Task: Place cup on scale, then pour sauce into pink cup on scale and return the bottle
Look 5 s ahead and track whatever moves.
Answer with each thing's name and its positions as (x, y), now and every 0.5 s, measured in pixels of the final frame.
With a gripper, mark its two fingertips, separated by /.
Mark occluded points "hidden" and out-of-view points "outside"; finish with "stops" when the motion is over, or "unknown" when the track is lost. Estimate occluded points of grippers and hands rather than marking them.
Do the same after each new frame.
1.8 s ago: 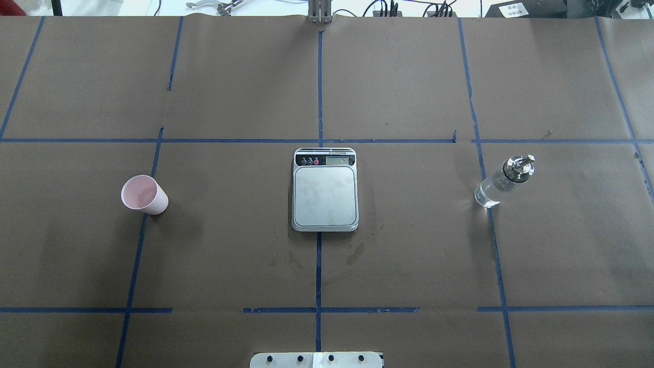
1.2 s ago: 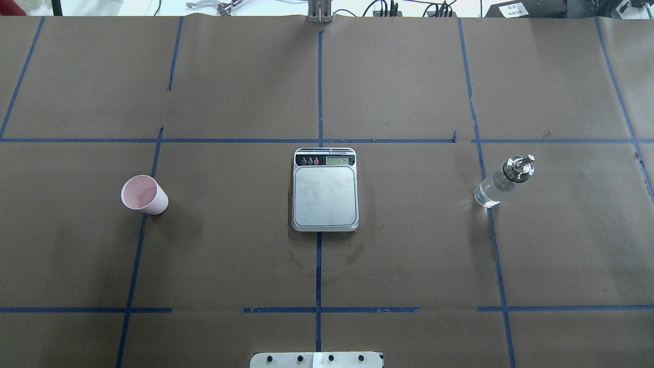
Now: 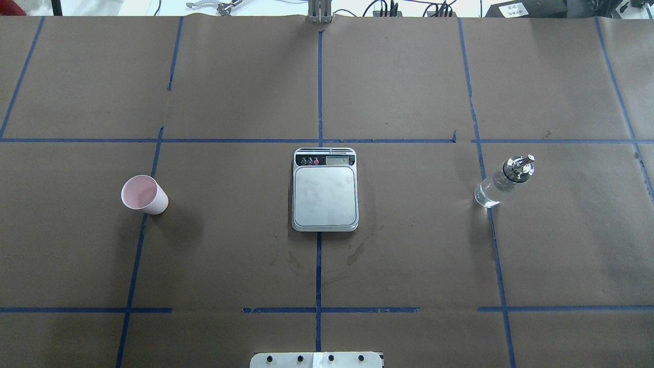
pink cup: (145, 195) (145, 195) (145, 195) (145, 195) (145, 195) (152, 193) (206, 175) (294, 175) (324, 179) stops
robot's left gripper: outside/(2, 139) (50, 178)/(90, 179) (85, 186)/(122, 187) (95, 189)/(131, 190) (106, 195)/(137, 196) (132, 197)/(133, 197) (179, 174)/(181, 174) (278, 179)/(280, 179) (310, 181)/(312, 181) (309, 184)/(310, 183) (303, 182)/(323, 180)

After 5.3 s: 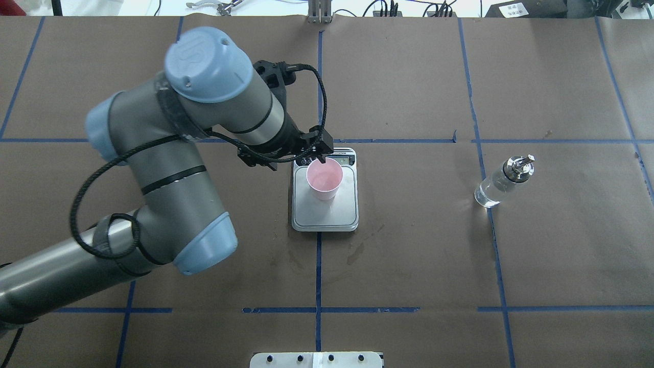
robot's left gripper: (279, 166)/(320, 160) (237, 155)/(282, 149) (212, 152)/(257, 147) (196, 145)/(241, 141) (99, 123)/(143, 133) outside/(38, 103) outside outside outside outside outside
robot's right gripper: outside (632, 134)/outside (555, 171)/(590, 171) (514, 212)/(552, 209) (504, 214)/(543, 208) (506, 203)/(546, 200) (506, 190)/(546, 189) (495, 192)/(534, 191) (495, 194)/(534, 192) (487, 193)/(527, 191) (485, 192)/(524, 189)

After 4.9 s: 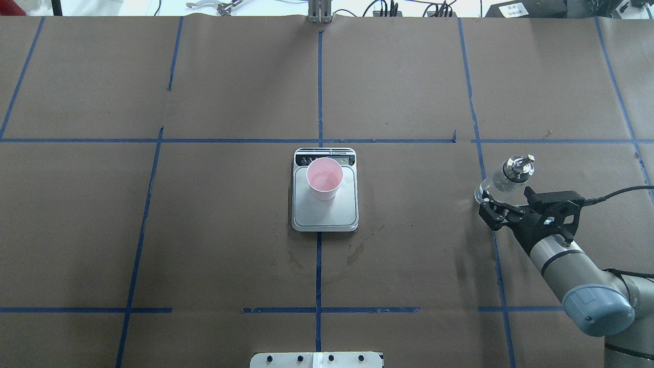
clear glass bottle with metal spout: (503, 183) (503, 183) (503, 183) (503, 183) (503, 183) (498, 175) (491, 163) (472, 147) (455, 136) (434, 144) (415, 158)
robot's right gripper: (486, 193)/(524, 190) (483, 191)/(522, 188) (483, 191)/(521, 187) (479, 191)/(517, 186) (482, 192)/(517, 187) (482, 182)/(508, 178) (478, 169)/(504, 163) (451, 152)/(479, 145) (439, 146)/(469, 136) (424, 162)/(451, 150) (417, 171)/(439, 157)

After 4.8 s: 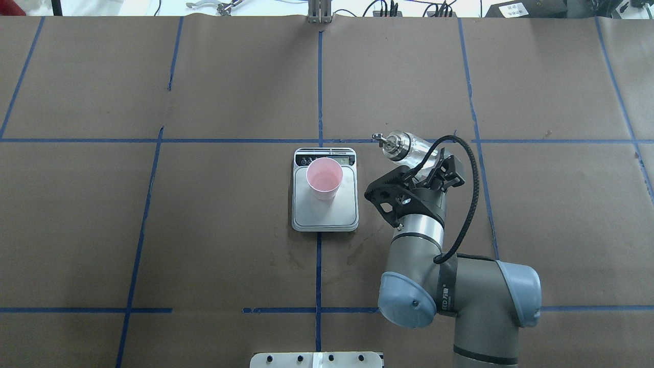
clear glass bottle with metal spout: (418, 155) (411, 162) (404, 164) (399, 158) (399, 154) (399, 149) (399, 146) (400, 145) (401, 144) (397, 145) (389, 147)
robot's right gripper: (420, 167)/(444, 153) (413, 176)/(435, 161) (412, 171)/(431, 155) (403, 166)/(418, 150) (405, 159)/(417, 142) (408, 154)/(417, 136) (414, 150)/(418, 131) (416, 149)/(417, 129) (418, 148)/(418, 128) (417, 145)/(418, 125) (411, 145)/(422, 125)

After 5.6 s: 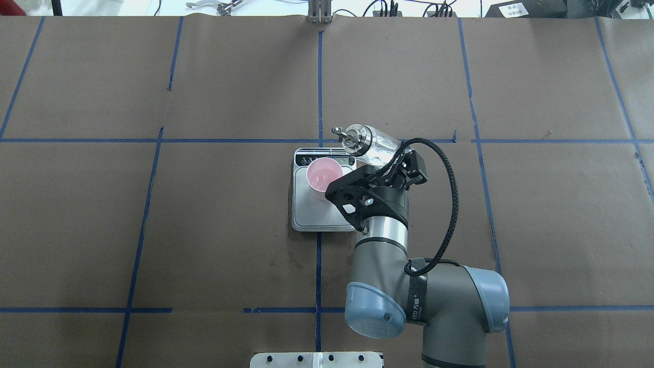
clear glass bottle with metal spout: (379, 149) (382, 142) (417, 149) (456, 158) (479, 166) (484, 168) (486, 167) stops
robot's right gripper: (379, 158)/(405, 145) (368, 153)/(400, 148) (416, 161)/(448, 161) (454, 169)/(484, 171) (458, 176)/(487, 178) (464, 177)/(493, 180) (464, 176)/(492, 180) (465, 175)/(492, 178) (467, 173)/(494, 177) stops

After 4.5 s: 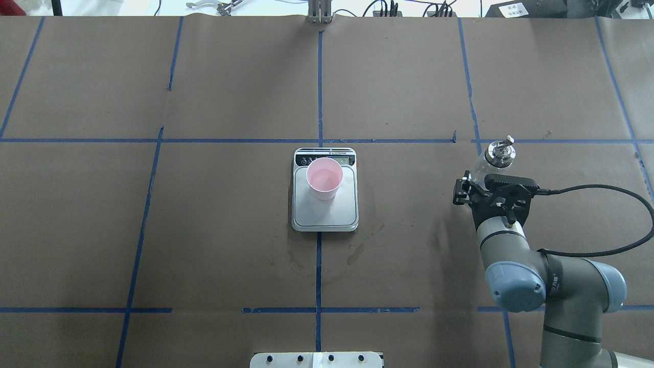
clear glass bottle with metal spout: (491, 167) (491, 168) (492, 168) (491, 181) stops
robot's right gripper: (469, 174)/(496, 178) (471, 175)/(498, 178) (471, 175)/(498, 179) (467, 176)/(503, 181) (467, 176)/(507, 182) (476, 188)/(516, 193) (476, 202)/(517, 206) (506, 221)/(549, 223) (537, 217)/(579, 216) (579, 189)/(621, 185) (627, 159)/outside

